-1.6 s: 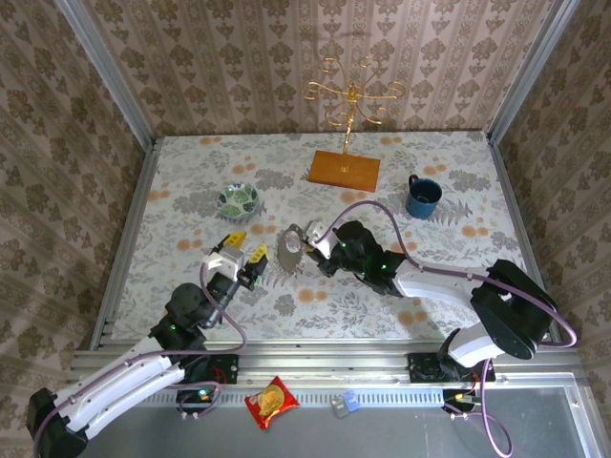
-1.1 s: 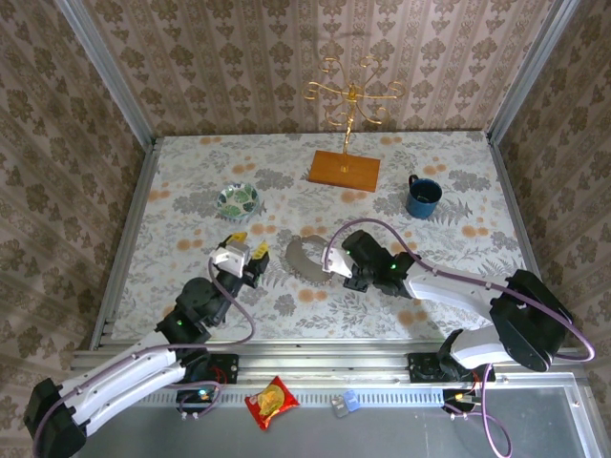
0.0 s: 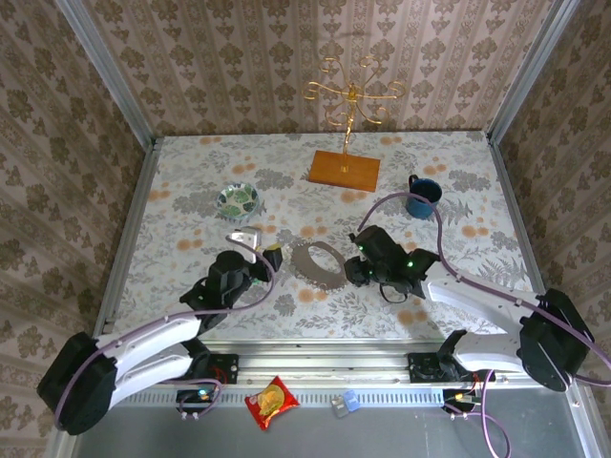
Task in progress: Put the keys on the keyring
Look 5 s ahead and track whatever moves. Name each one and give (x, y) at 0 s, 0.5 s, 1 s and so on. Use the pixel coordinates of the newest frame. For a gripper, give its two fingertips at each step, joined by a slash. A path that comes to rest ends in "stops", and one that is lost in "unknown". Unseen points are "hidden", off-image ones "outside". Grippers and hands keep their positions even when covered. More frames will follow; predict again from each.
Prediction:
metal keyring plate with small rings: (319, 264) (319, 264) (319, 264) (320, 265) (326, 267) (331, 270) (325, 278) (320, 285) (317, 289) (319, 287) (322, 285)
robot's left gripper: (261, 242)/(278, 245) (274, 248)/(289, 251) (275, 248)/(290, 251) (275, 247)/(290, 250) (280, 238)/(293, 245) (307, 257)/(314, 271) (307, 263)/(310, 272) (315, 272)/(316, 281) (317, 279)/(317, 280) (317, 273)/(317, 274) (318, 272)/(318, 272)
robot's right gripper: (349, 269)/(357, 266) (344, 281)/(352, 280) (343, 283)/(347, 283) (344, 282)/(345, 282) (335, 264)/(336, 264) (325, 269)/(326, 268) (321, 275)/(322, 274) (319, 277)/(319, 277) (317, 279)/(317, 278) (328, 284)/(332, 267) (327, 289)/(331, 275)

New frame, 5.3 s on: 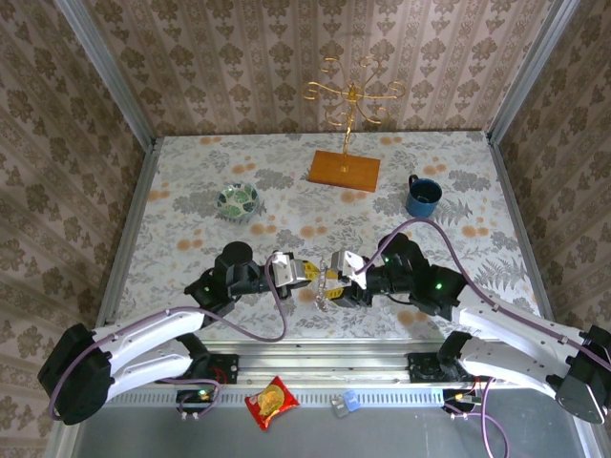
metal keyring plate with small rings: (323, 285) (322, 286) (318, 289) (316, 294) (318, 297) (318, 296) (274, 277) (230, 258) (200, 254) (192, 264) (192, 260)
robot's left gripper: (318, 271)/(318, 272) (318, 273)/(318, 274) (316, 275)/(317, 276) (317, 279)/(317, 279) (315, 278)/(316, 284) (315, 280)/(316, 281) (303, 264)/(303, 264) (248, 239)/(249, 239) (179, 242)/(180, 243) stops
robot's right gripper: (325, 293)/(327, 277) (328, 283)/(330, 275) (324, 279)/(326, 268) (322, 280)/(322, 279) (319, 283)/(319, 283) (317, 281)/(317, 281) (327, 275)/(331, 262) (301, 281)/(307, 271) (261, 270)/(271, 265) (252, 272)/(261, 264) (264, 271)/(267, 268)

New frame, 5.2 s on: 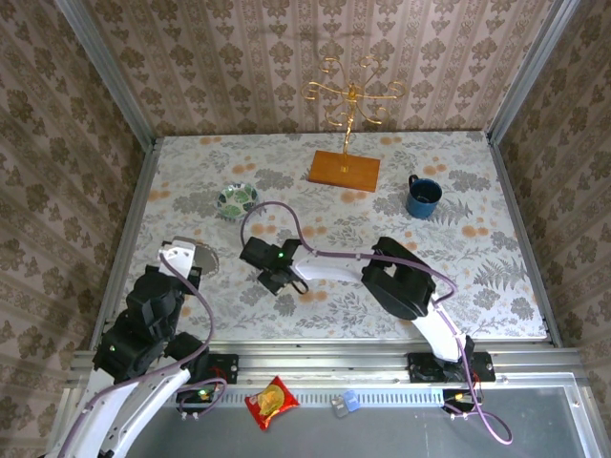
metal keyring plate with small rings: (196, 257) (241, 262) (262, 268) (277, 275) (290, 280) (291, 281) stops
robot's left gripper: (182, 246)/(183, 246) (229, 247)/(229, 247) (275, 267)/(275, 268) (292, 274)/(293, 274) (295, 272)/(296, 273) stops
robot's right gripper: (279, 274)/(279, 274) (323, 284)/(323, 284) (348, 293)/(349, 293) (345, 284)/(345, 284) (343, 279)/(346, 279) (338, 275)/(347, 272) (339, 272)/(351, 273) (342, 274)/(349, 276) stops

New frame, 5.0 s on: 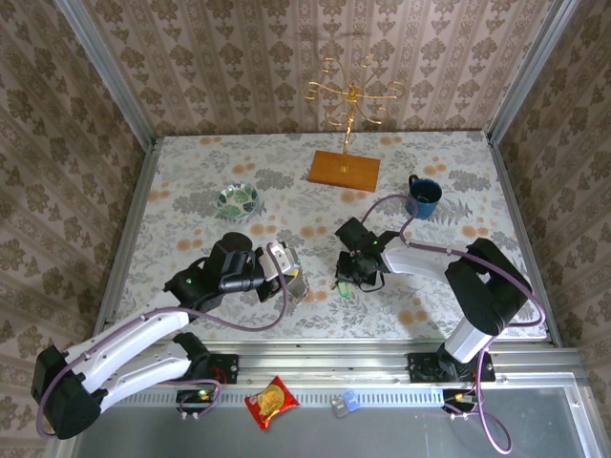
metal keyring plate with small rings: (295, 284) (296, 284) (305, 282) (305, 281) (307, 281) stops
key with green tag: (342, 287) (342, 286) (340, 271) (332, 268) (324, 273) (316, 273) (311, 271) stops
robot's right gripper: (344, 277)/(346, 278) (343, 275)/(343, 275) (341, 264)/(342, 264) (334, 261)/(334, 261) (323, 267)/(324, 267) (315, 267)/(316, 266) (311, 265)/(312, 264) (310, 263)/(311, 263) (310, 263)/(310, 262) stops

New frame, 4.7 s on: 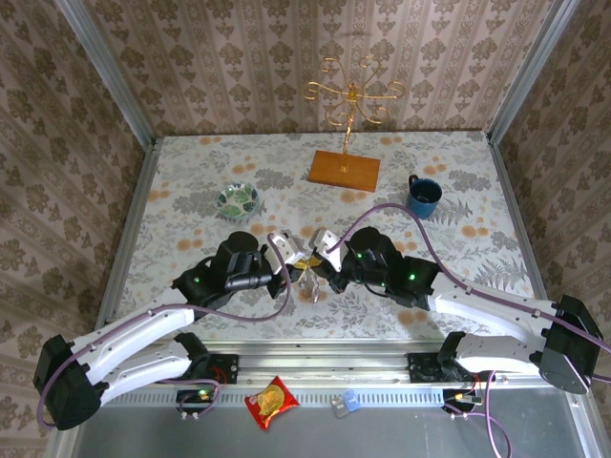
metal keyring plate with small rings: (309, 281) (310, 280) (309, 279) (309, 278) (310, 278) (311, 277) (312, 278) (320, 287) (331, 301) (336, 306) (336, 306)
key with green tag: (308, 269) (309, 267) (310, 266) (311, 265) (312, 265) (314, 263) (316, 264) (328, 277) (347, 299) (355, 308) hidden
robot's left gripper: (306, 265)/(306, 266) (307, 263)/(307, 263) (307, 262)/(308, 262) (307, 261)/(308, 262) (307, 260)/(308, 261) (306, 261)/(307, 262) (306, 262)/(307, 263) (305, 263)/(305, 264) (303, 262)/(304, 262) (302, 251)/(310, 262) (299, 248)/(311, 263)
robot's right gripper: (311, 260)/(311, 260) (312, 258)/(312, 257) (313, 257)/(314, 256) (314, 257)/(315, 256) (315, 256)/(315, 255) (317, 255)/(318, 254) (317, 253)/(318, 252) (325, 248)/(339, 237) (338, 256)/(349, 246) (357, 303)/(369, 299) (352, 328)/(363, 325)

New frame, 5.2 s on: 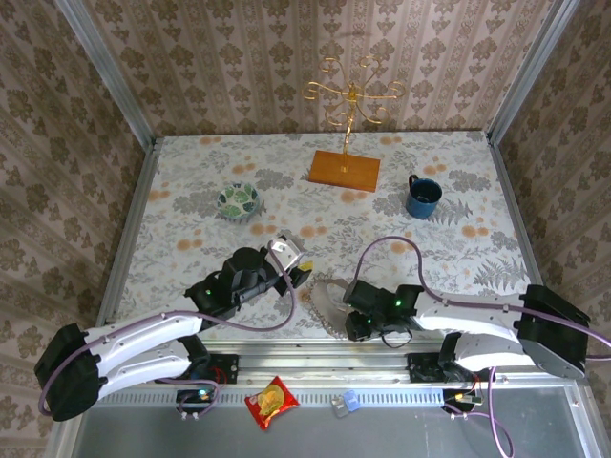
metal keyring plate with small rings: (336, 306) (320, 289) (305, 269) (300, 262) (298, 263) (298, 265) (298, 263) (300, 259) (293, 261) (298, 268) (302, 269)
key with green tag: hidden (323, 303) hidden (309, 276) (310, 274) (311, 275) (309, 273) (304, 271) (301, 267) (305, 275) (306, 278)
robot's left gripper: (298, 247)/(310, 262) (294, 245)/(308, 259) (270, 240)/(286, 251) (283, 260)/(297, 281) (287, 256)/(300, 284) (292, 261)/(299, 276) (295, 262)/(296, 264) (296, 262)/(297, 264) (292, 261)/(293, 263) (294, 270)/(295, 272) (297, 272)/(298, 274)
robot's right gripper: (352, 331)/(361, 329) (347, 318)/(348, 318) (321, 282)/(321, 281) (313, 271)/(314, 270) (310, 267)/(311, 266) (308, 266)/(309, 266) (306, 263)/(306, 263) (310, 249)/(323, 244) (333, 256)/(341, 247) (324, 267)/(329, 251) (316, 287)/(318, 275)

